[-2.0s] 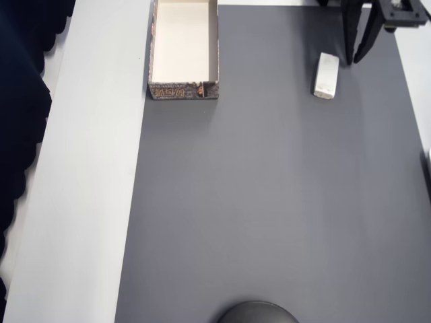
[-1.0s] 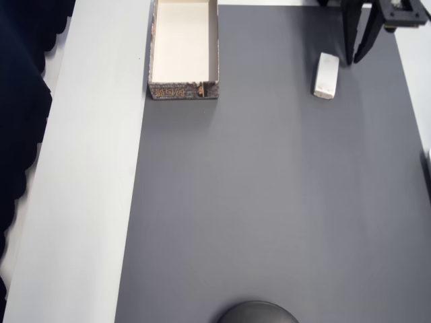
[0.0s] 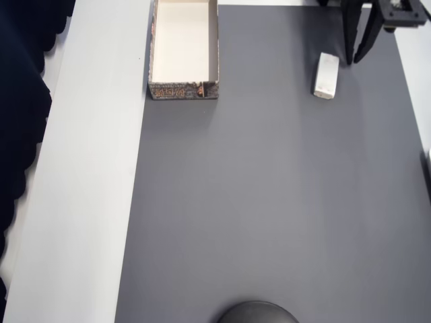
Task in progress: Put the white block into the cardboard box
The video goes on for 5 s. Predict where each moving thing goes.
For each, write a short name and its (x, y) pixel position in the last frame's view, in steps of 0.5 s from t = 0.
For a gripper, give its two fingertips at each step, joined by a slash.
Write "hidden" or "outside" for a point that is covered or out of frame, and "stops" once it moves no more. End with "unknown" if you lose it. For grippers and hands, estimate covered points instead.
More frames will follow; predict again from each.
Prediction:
black robot gripper: (349, 65)/(356, 63) (351, 52)/(357, 50) (344, 53)/(350, 51) (337, 54)/(343, 52) (331, 54)/(338, 53) (327, 52)/(338, 52) (322, 53)/(343, 54) (319, 56)/(346, 58) (317, 63)/(345, 64) (315, 69)/(343, 71) (315, 73)/(343, 75)

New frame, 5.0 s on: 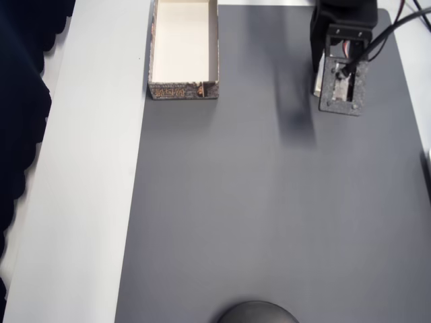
white block: (327, 75) (327, 75) (328, 74) (332, 66) (311, 23) (258, 8) (207, 10) (184, 26) (184, 25) (183, 31) (183, 42)
black robot gripper: (315, 73)/(343, 75) (315, 76)/(342, 78) (317, 75)/(339, 76) (321, 65)/(344, 67) (301, 19)/(323, 24) (248, 1)/(269, 9) (199, 4)/(218, 14) (177, 18)/(195, 31) (174, 23)/(194, 28) (173, 31)/(193, 32) (173, 42)/(194, 42)

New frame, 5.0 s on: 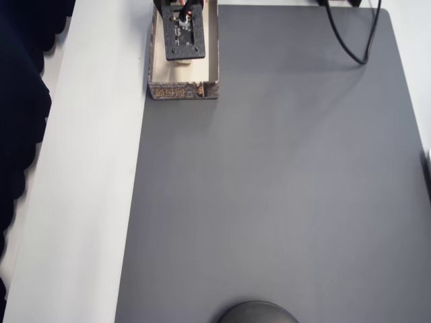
black robot gripper: (173, 42)/(194, 42) (172, 44)/(194, 44) (168, 44)/(208, 42) (164, 12)/(205, 15) outside outside (366, 5)/(374, 3) (364, 24)/(371, 22) (360, 41)/(366, 39) (357, 54)/(363, 52) (354, 64)/(360, 62)

